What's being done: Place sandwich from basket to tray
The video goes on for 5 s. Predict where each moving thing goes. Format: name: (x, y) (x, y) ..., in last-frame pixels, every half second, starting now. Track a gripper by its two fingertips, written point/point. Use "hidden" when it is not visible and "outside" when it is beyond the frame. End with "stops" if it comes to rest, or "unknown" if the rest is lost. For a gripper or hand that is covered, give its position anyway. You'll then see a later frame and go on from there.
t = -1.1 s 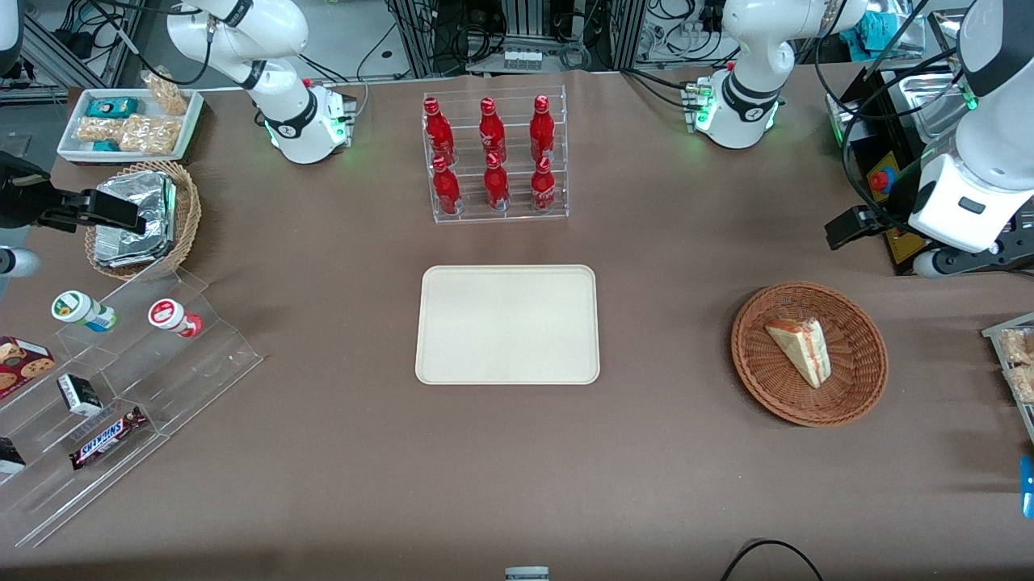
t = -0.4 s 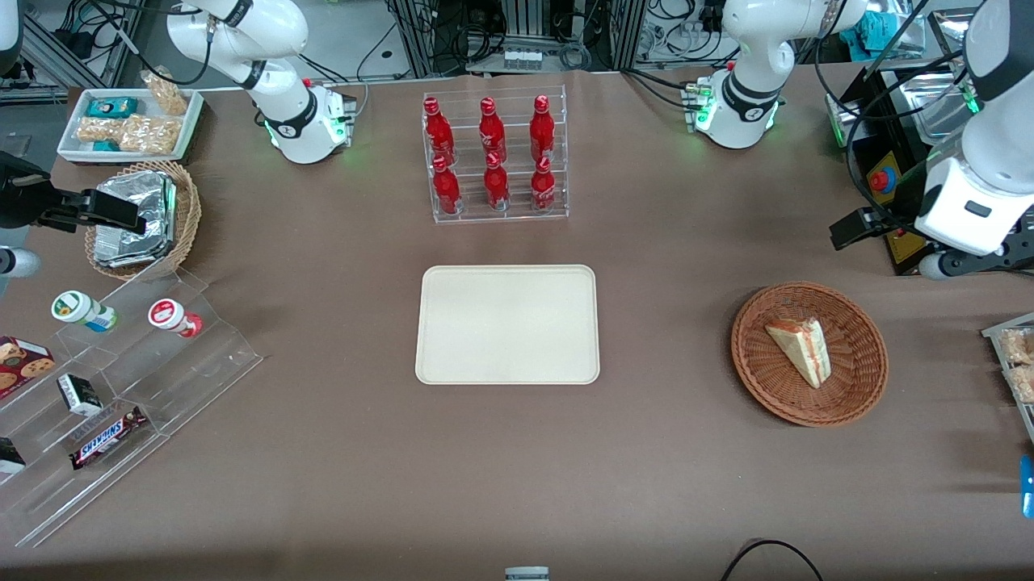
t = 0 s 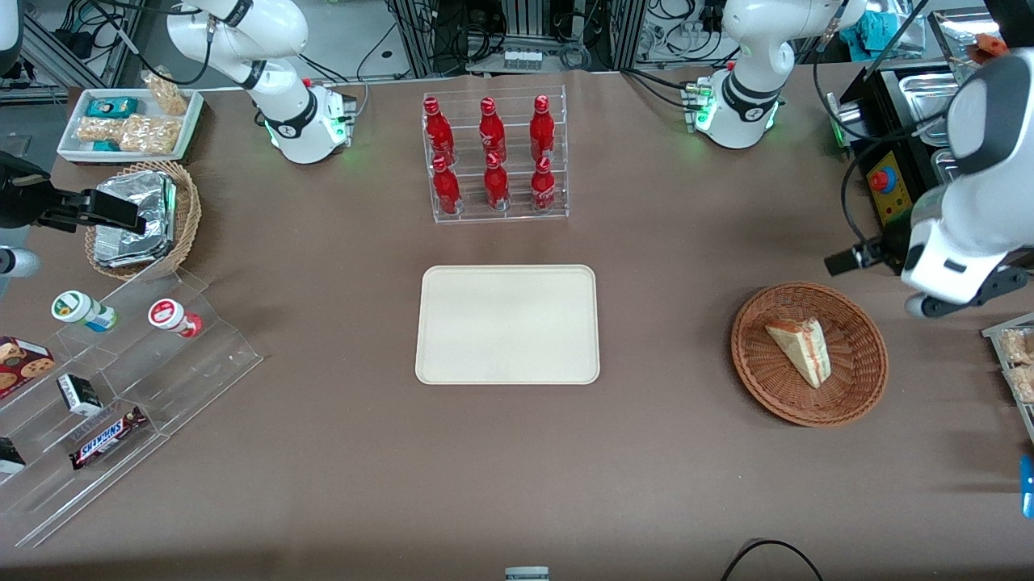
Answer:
triangular sandwich: (803, 349) (803, 349) (803, 349) (803, 349) (800, 353) (791, 337) (666, 319) (561, 315) (535, 315) (514, 315) (514, 315)
gripper: (831, 266)/(885, 246) (797, 317)/(839, 299) (795, 335)/(834, 316) (785, 358)/(816, 336) (794, 358)/(809, 345) (793, 338)/(800, 333) (661, 306)/(669, 304) (561, 303)/(569, 302) (512, 305)/(524, 303) (497, 306)/(531, 302) (495, 317)/(539, 311)

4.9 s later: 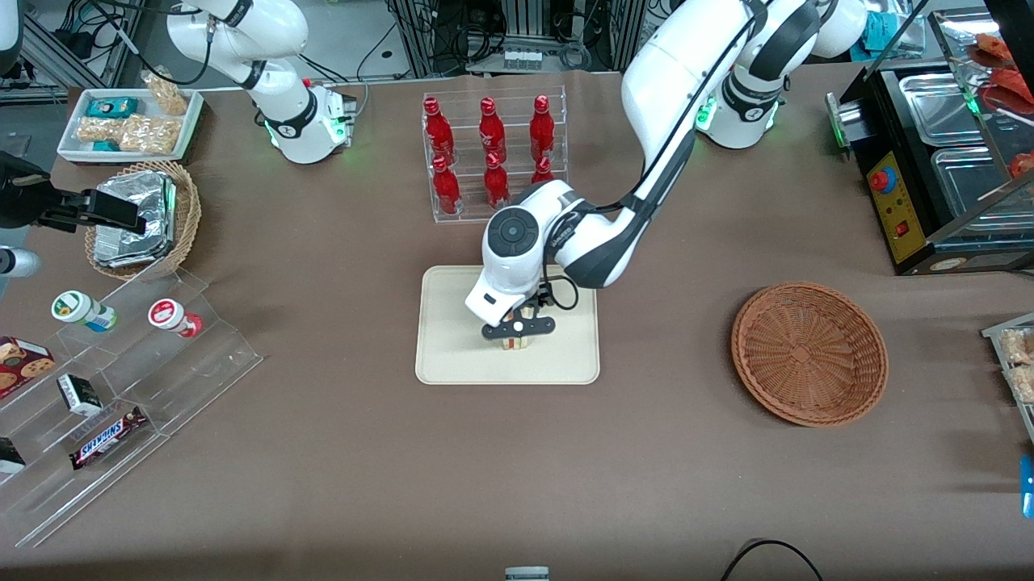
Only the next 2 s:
gripper: (492, 313)/(535, 308) (583, 316)/(634, 306) (775, 223)/(836, 216) (822, 190)/(887, 179) (824, 199)/(888, 188)

